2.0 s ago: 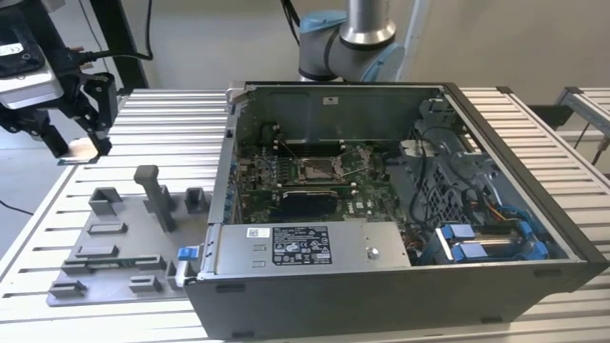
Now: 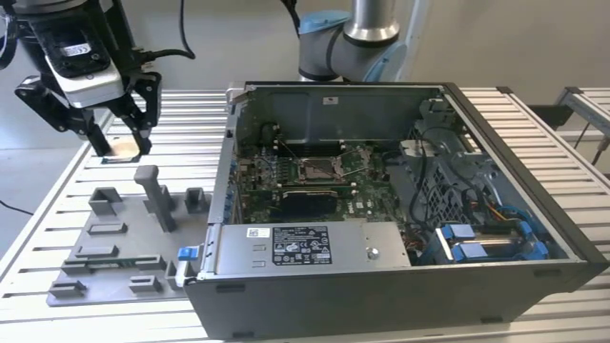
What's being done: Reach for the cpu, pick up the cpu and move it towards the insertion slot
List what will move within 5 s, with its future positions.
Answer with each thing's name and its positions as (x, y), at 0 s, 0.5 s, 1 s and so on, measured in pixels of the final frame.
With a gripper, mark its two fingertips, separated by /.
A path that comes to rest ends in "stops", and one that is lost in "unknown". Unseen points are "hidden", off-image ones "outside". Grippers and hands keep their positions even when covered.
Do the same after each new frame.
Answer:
square metallic CPU chip: (122, 150) (133, 150) (144, 149) (155, 149) (170, 148) (183, 148) (195, 147) (208, 147) (221, 146) (234, 146) (247, 145)
gripper: (127, 150)/(127, 150) (138, 150)/(138, 150) (149, 150)/(149, 150) (162, 150)/(162, 150) (174, 151)/(174, 151) (186, 151)/(186, 151) (199, 151)/(199, 151) (210, 151)/(210, 151) (221, 151)/(221, 151) (235, 151)/(235, 151) (248, 151)/(248, 151)

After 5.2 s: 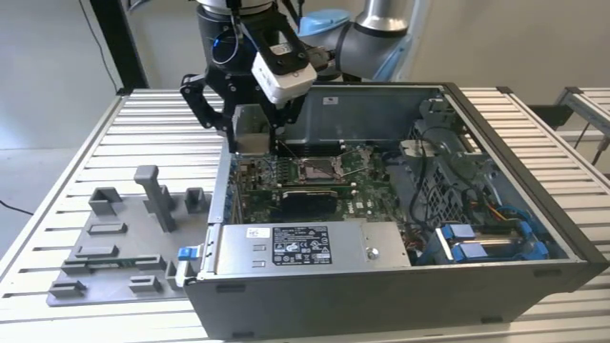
square metallic CPU chip: (253, 145) (265, 145) (278, 144) (291, 144) (305, 144) (319, 143) (329, 143) (338, 142) (338, 142) (338, 140) (336, 135)
gripper: (254, 151)/(254, 151) (266, 151)/(266, 151) (278, 151)/(278, 151) (291, 151)/(291, 151) (304, 151)/(304, 151) (317, 151)/(317, 151) (330, 151)/(330, 151) (336, 151)/(336, 151) (336, 151)/(336, 151) (335, 148)/(335, 148) (334, 143)/(334, 143)

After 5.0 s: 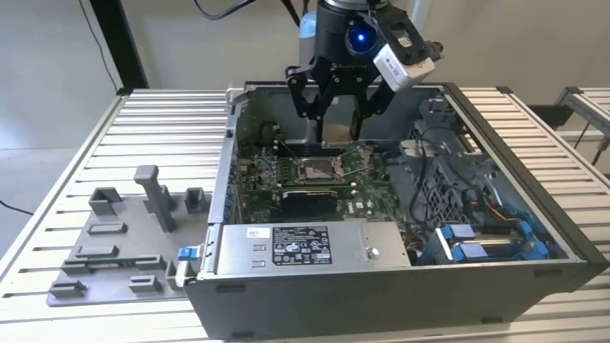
square metallic CPU chip: (336, 135) (335, 133) (335, 131) (333, 128) (331, 124) (330, 121) (329, 117) (328, 113) (327, 110) (326, 106) (326, 103)
gripper: (334, 143)/(334, 143) (333, 140)/(333, 140) (332, 138)/(332, 138) (331, 135)/(331, 135) (329, 132)/(329, 132) (328, 128)/(328, 128) (327, 123)/(327, 123) (326, 119)/(326, 119) (325, 115)/(325, 115) (324, 111)/(324, 111) (324, 108)/(324, 108)

